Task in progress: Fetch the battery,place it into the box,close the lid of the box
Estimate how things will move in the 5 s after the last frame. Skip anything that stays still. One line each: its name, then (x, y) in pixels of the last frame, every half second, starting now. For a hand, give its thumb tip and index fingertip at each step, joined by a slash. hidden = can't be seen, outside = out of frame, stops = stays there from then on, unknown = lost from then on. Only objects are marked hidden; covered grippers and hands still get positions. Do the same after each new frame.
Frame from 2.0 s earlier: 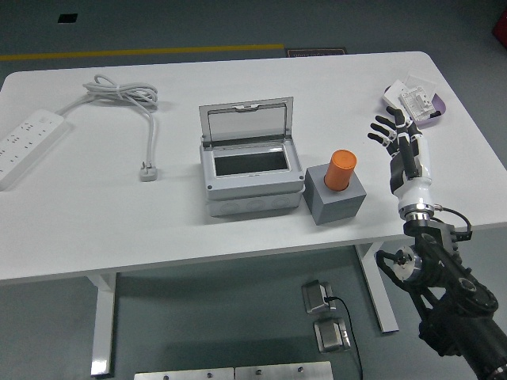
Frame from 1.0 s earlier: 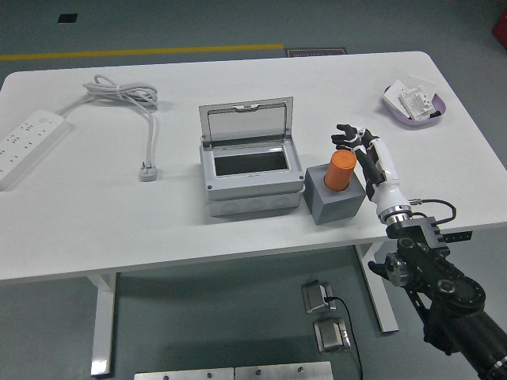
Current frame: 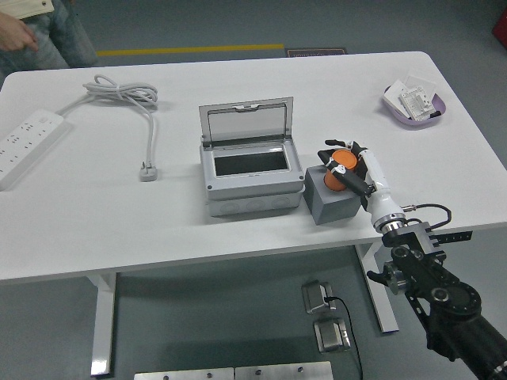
orange cylindrical battery: (340, 170) (340, 170) (342, 170) (341, 172) (339, 168) (340, 143) (303, 109) (275, 105) (271, 116) (273, 128) (282, 142)
white and black robot hand: (319, 153)/(326, 142) (315, 162)/(328, 138) (329, 158)/(332, 137) (327, 160)/(326, 147) (326, 155)/(323, 145) (323, 133)/(320, 123) (280, 113)/(273, 100) (253, 112)/(242, 100) (253, 127)/(241, 114) (256, 138)/(246, 129) (265, 153)/(257, 145)
human hand on the left: (36, 40)/(36, 49) (143, 40)/(140, 50) (208, 48)/(204, 55) (227, 79)/(227, 98) (226, 104)/(232, 129) (224, 108)/(229, 134) stops
human hand on the right: outside (208, 13)/(209, 21) (244, 47)/(242, 57) (247, 84)/(250, 107) (252, 103)/(259, 131) (255, 105)/(259, 132) stops

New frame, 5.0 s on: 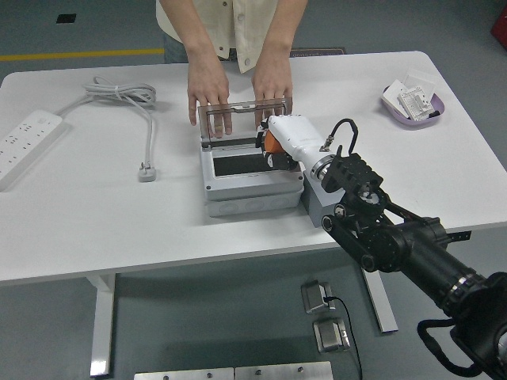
orange cylindrical battery: (282, 142) (277, 142) (274, 143) (275, 144) (273, 158) (269, 163) (272, 164) stops
gray electrical box: (252, 176) (256, 177) (260, 177) stops
transparent hinged box lid: (246, 122) (249, 122) (254, 122) stops
white and black robot hand: (265, 153)/(257, 145) (260, 154)/(250, 145) (256, 155)/(247, 147) (255, 155)/(247, 147) (241, 155)/(242, 133) (229, 164)/(240, 130) (224, 154)/(235, 118) (231, 112)/(245, 76) (263, 94)/(279, 63) (271, 113)/(288, 84) (259, 122)/(275, 92)
human hand on the left: (224, 108)/(229, 134) (228, 107)/(232, 135) (232, 107)/(237, 135) stops
human hand on the right: (256, 105)/(259, 131) (259, 104)/(263, 131) (263, 104)/(268, 131) stops

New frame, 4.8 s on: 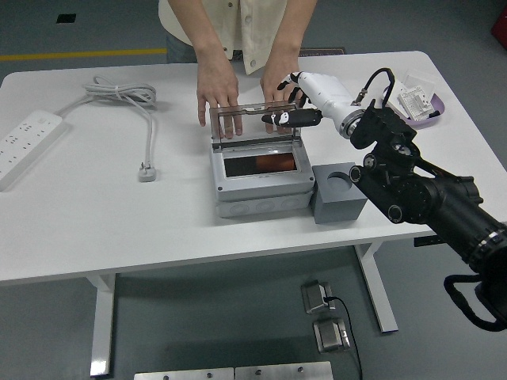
transparent hinged box lid: (257, 122) (257, 126) (258, 136) (259, 151) (260, 155) stops
white and black robot hand: (262, 119)/(278, 89) (255, 127)/(269, 96) (242, 140)/(255, 107) (236, 156)/(247, 122) (251, 145)/(263, 112) (262, 128)/(277, 93) (257, 92)/(275, 51) (245, 92)/(263, 53) (305, 70)/(326, 36) (395, 87)/(413, 65) (454, 83)/(435, 72)
human hand on the left: (234, 108)/(239, 135) (234, 108)/(239, 135) (234, 108)/(239, 135) (235, 106)/(239, 135) (142, 60)/(141, 78) (67, 24)/(63, 33) outside outside outside outside outside
human hand on the right: (265, 104)/(269, 132) (265, 104)/(269, 132) (265, 104)/(269, 131) (266, 104)/(270, 131) (179, 73)/(182, 92) (109, 49)/(112, 60) outside outside outside outside outside

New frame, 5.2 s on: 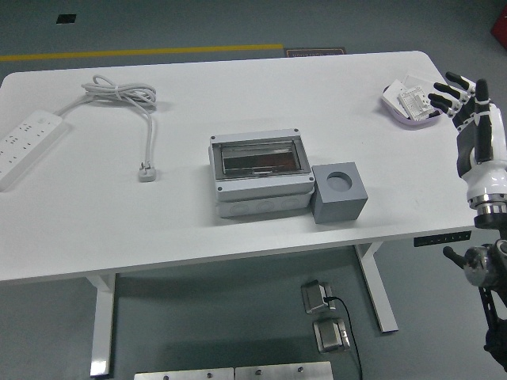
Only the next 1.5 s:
white and black robot hand: (482, 81)/(446, 75) (488, 79)/(462, 69) (481, 78)/(457, 68) (478, 82)/(454, 72)

